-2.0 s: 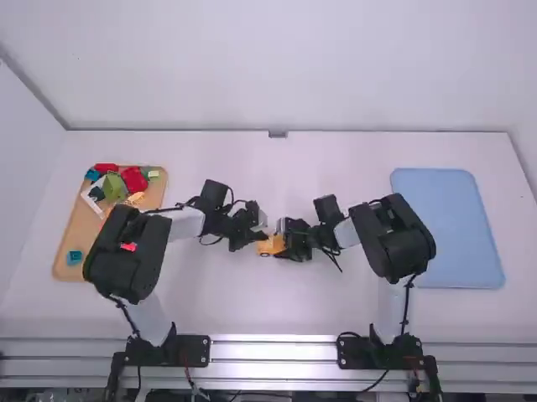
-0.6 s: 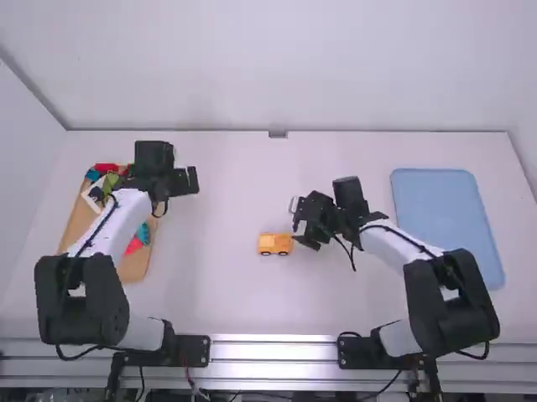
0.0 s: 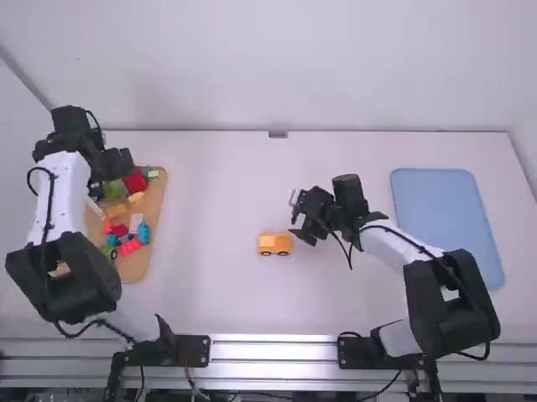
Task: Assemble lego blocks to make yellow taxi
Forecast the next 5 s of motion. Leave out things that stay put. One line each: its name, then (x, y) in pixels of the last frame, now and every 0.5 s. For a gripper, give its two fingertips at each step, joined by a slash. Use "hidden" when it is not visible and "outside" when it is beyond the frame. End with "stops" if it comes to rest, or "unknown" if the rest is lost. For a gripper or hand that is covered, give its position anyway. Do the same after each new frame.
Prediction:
robot's left gripper: (93, 180)/(131, 169) (100, 174)/(134, 179) (126, 190)/(138, 200) (132, 198)/(140, 205) (133, 197)/(144, 205) (139, 198)/(148, 202) (140, 198)/(149, 202) (142, 200)/(147, 203) (143, 193)/(148, 195) (165, 174)/(171, 179) (238, 175)/(241, 182)
robot's right gripper: (290, 229)/(300, 198) (287, 230)/(298, 199) (286, 226)/(298, 195) (285, 226)/(299, 195) (285, 225)/(299, 195) (285, 225)/(299, 195) (285, 225)/(299, 195) (284, 223)/(299, 193) (284, 222)/(299, 193) (278, 206)/(298, 180) (287, 191)/(307, 174)

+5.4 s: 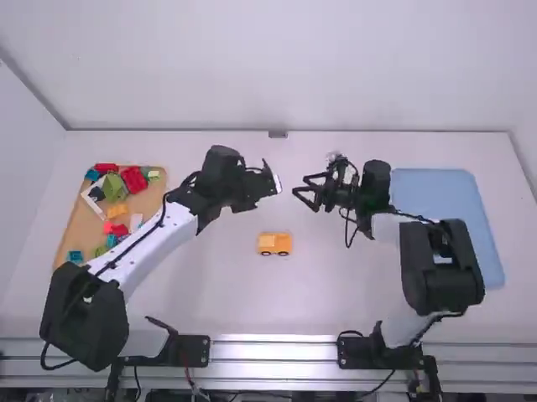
robot's left gripper: (260, 179)/(262, 187) (263, 185)/(265, 192) (263, 185)/(264, 192) (264, 183)/(265, 190) (263, 184)/(265, 191) (262, 179)/(265, 194) (257, 179)/(265, 213) (258, 175)/(264, 207) (258, 181)/(264, 212) (260, 186)/(263, 212) (261, 189)/(264, 207)
robot's right gripper: (294, 190)/(304, 178) (275, 186)/(279, 179) (269, 187)/(273, 183) (266, 188)/(271, 183) (264, 188)/(268, 185) (264, 187)/(267, 184) (271, 186)/(273, 182) (274, 193)/(275, 186) (271, 198)/(270, 190) stops

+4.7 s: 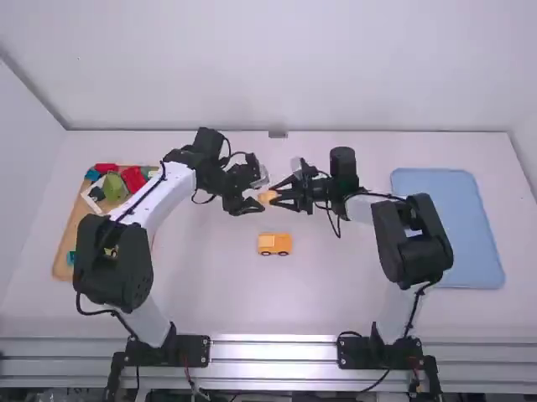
small yellow lego brick: (268, 198) (268, 198) (268, 198) (268, 198) (268, 196) (276, 201) (286, 211) (299, 229) (310, 243) stops
robot's left gripper: (260, 188)/(263, 209) (261, 189)/(264, 207) (262, 189)/(265, 208) (264, 189)/(266, 207) (266, 194)/(266, 202) (266, 195)/(267, 204) (280, 204)/(281, 213) (302, 227)/(303, 236) (306, 238)/(307, 247) (305, 228)/(307, 253) (295, 197)/(299, 230)
robot's right gripper: (271, 200)/(270, 192) (271, 200)/(270, 192) (271, 200)/(270, 192) (271, 200)/(270, 192) (271, 200)/(270, 191) (271, 200)/(274, 174) (313, 179)/(340, 160) (337, 210)/(375, 202) (347, 211)/(388, 207) (343, 207)/(383, 203) (339, 214)/(378, 205)

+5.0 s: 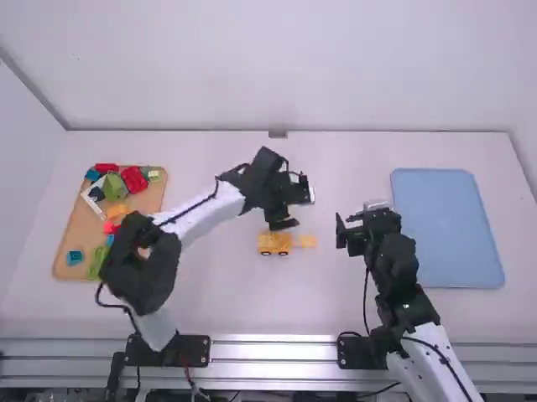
small yellow lego brick: (307, 241) (307, 241) (307, 241) (307, 241) (307, 241) (307, 241) (307, 241) (304, 239) (302, 237) (299, 235) (285, 239)
robot's left gripper: (295, 197)/(299, 230) (267, 182)/(271, 215) (265, 194)/(267, 227) (264, 203)/(266, 237) (265, 207)/(270, 240) (266, 206)/(270, 239) (267, 204)/(272, 236) (267, 205)/(272, 237) (270, 219)/(272, 251) (271, 229)/(274, 260) (271, 236)/(272, 254)
robot's right gripper: (339, 214)/(378, 205) (317, 226)/(341, 200) (313, 230)/(327, 200) (305, 237)/(314, 206) (306, 246)/(309, 217) (307, 249)/(307, 225) (307, 249)/(307, 227) (306, 243)/(306, 233) (303, 246)/(304, 237) (299, 241)/(298, 232) (284, 246)/(283, 237)

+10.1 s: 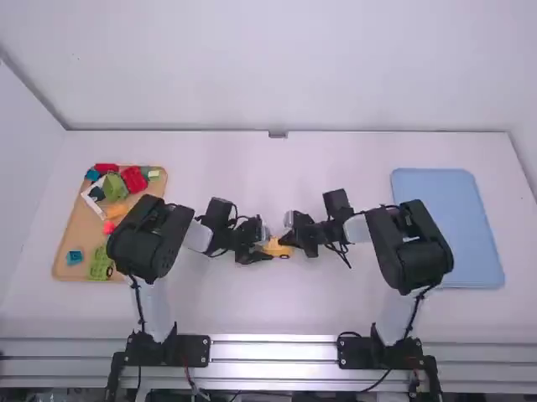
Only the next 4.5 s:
robot's left gripper: (272, 239)/(273, 257) (271, 238)/(273, 256) (272, 231)/(273, 250) (271, 227)/(273, 257) (255, 220)/(259, 246) (213, 186)/(232, 211) (134, 176)/(172, 179) (66, 204)/(100, 183) (48, 195)/(87, 180) (47, 191)/(89, 182)
robot's right gripper: (280, 243)/(280, 243) (285, 239)/(285, 234) (286, 232)/(296, 200) (286, 228)/(299, 198) (291, 222)/(306, 193) (289, 216)/(305, 187) (289, 212)/(305, 183) (289, 210)/(305, 181) stops

